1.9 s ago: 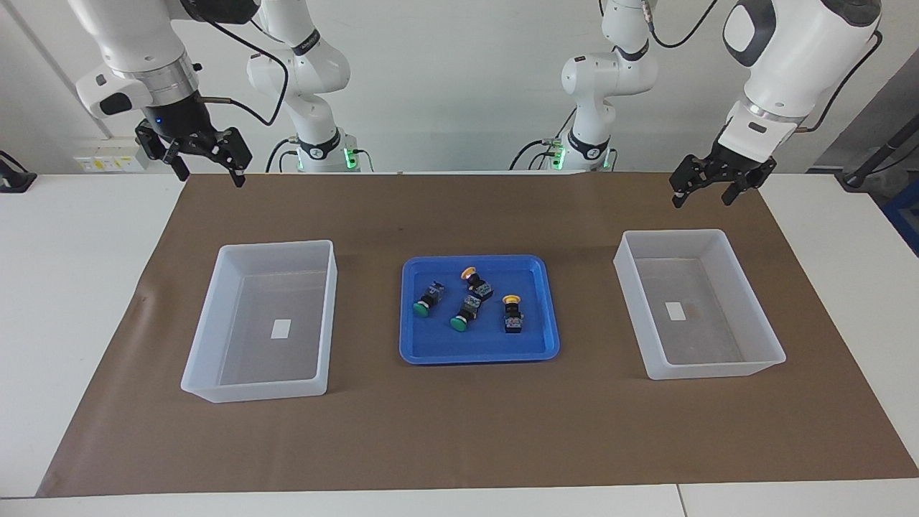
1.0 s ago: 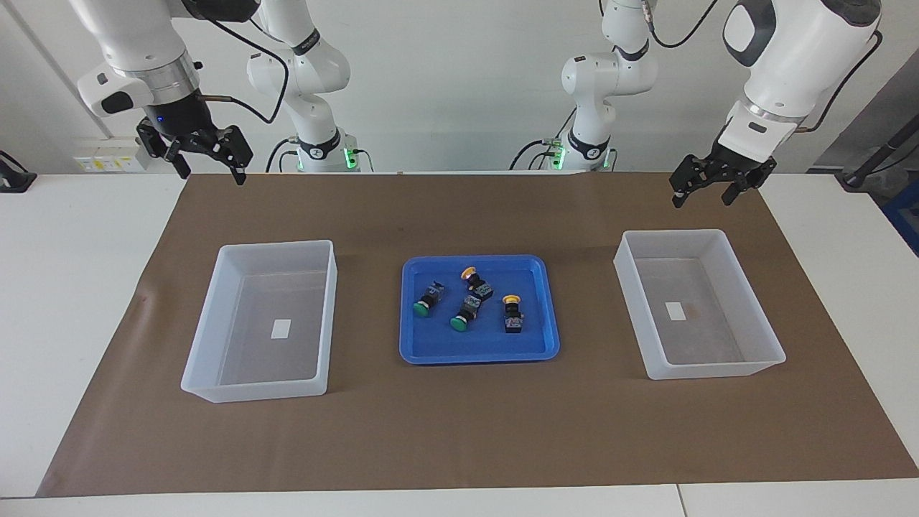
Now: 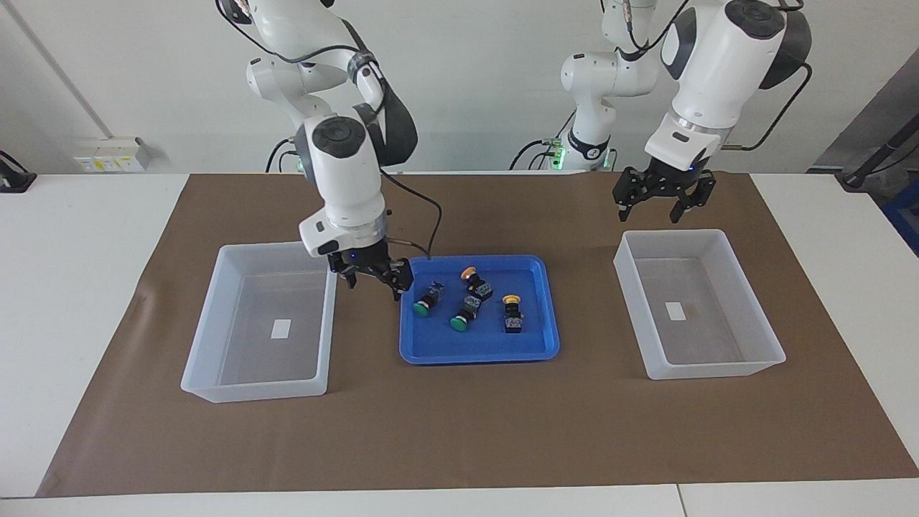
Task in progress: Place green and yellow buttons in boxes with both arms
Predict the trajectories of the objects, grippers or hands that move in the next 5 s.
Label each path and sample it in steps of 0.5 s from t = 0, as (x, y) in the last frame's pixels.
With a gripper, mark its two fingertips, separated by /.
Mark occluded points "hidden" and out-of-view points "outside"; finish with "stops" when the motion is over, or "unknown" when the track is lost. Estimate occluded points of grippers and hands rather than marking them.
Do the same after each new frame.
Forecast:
green button: (428, 299) (428, 299) (428, 299) (428, 299) (401, 298) (304, 295) (255, 306) (262, 324) stops
yellow button: (513, 313) (513, 313) (513, 313) (513, 313) (513, 313) (516, 313) (550, 308) (620, 305) (683, 312) (711, 319) (700, 324)
robot's left gripper: (628, 218)/(675, 219) (570, 248)/(614, 248) (556, 281)/(598, 281) (533, 304)/(573, 304) (503, 323)/(540, 323) (507, 327)/(524, 326) (542, 317)/(560, 315) (605, 316)/(622, 313) (690, 325)/(708, 321) (715, 335)/(732, 332) (696, 333)/(728, 328)
robot's right gripper: (351, 284)/(393, 296) (421, 290)/(455, 307) (416, 292)/(446, 312) (419, 301)/(441, 316) (406, 298)/(417, 305) (288, 287)/(303, 291) (245, 323)/(260, 325) (252, 327)/(276, 331) (257, 302)/(303, 305) (375, 287)/(420, 291) (440, 300)/(477, 310)

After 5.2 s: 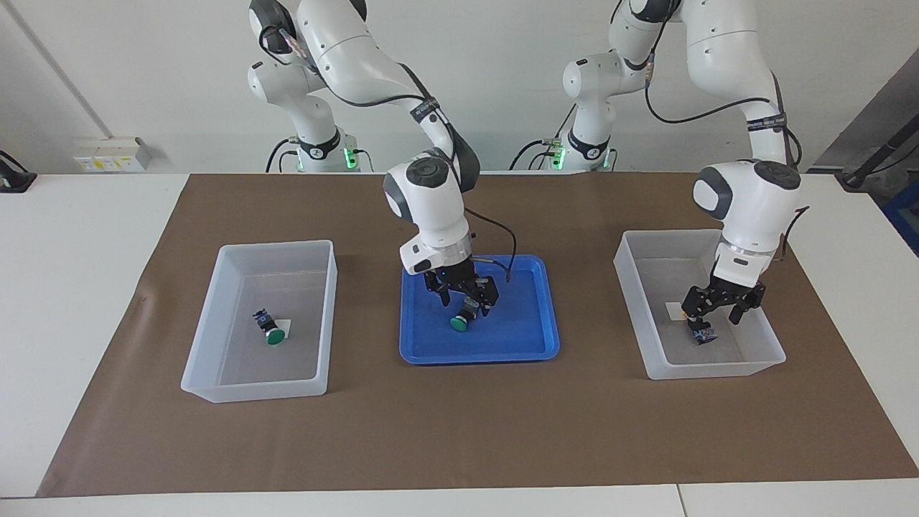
green button: (465, 313) (465, 313) (457, 312) (409, 296) (344, 287) (293, 295) (290, 304) stops
yellow button: (477, 283) (477, 283) (477, 283) (477, 283) (477, 283) (477, 283) (480, 284) (557, 281) (664, 301) (685, 308) (677, 319)
robot's left gripper: (696, 328)/(734, 323) (666, 294)/(707, 290) (590, 284)/(627, 276) (534, 272)/(568, 261) (483, 288)/(515, 274) (470, 304)/(497, 291) (490, 301)/(504, 295) (590, 302)/(606, 296) (680, 320)/(697, 316) (689, 334)/(707, 331) (676, 338)/(708, 334)
robot's right gripper: (449, 305)/(485, 314) (451, 310)/(484, 319) (454, 316)/(470, 320) (385, 290)/(403, 296) (284, 291)/(304, 294) (277, 298)/(295, 300) (265, 295)/(305, 298) (225, 246)/(272, 251) (180, 185)/(229, 193) (158, 159)/(206, 169) (162, 163)/(212, 171)

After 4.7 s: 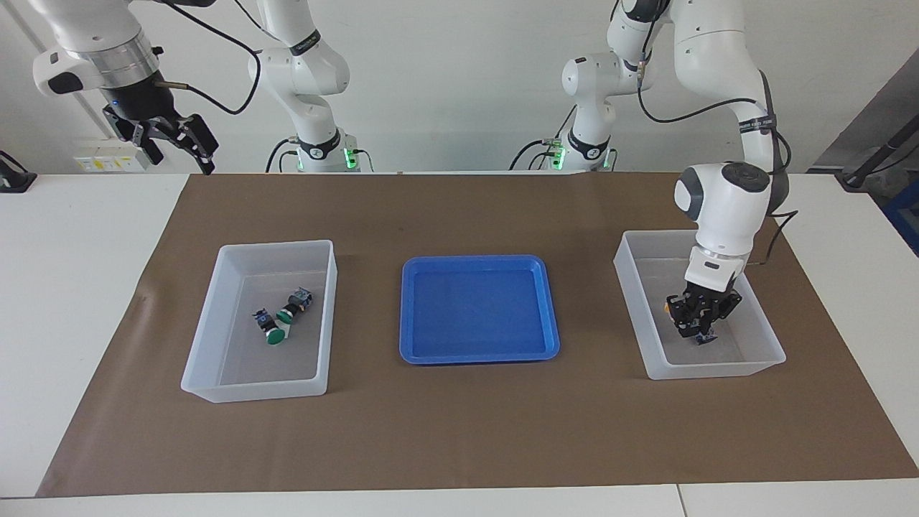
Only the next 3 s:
robot's left gripper: (681, 338)/(699, 336) (677, 330)/(719, 324) (704, 266)/(750, 258) (706, 213)/(753, 205) (705, 202)/(753, 196) (698, 201)/(746, 196) (690, 199)/(740, 196)

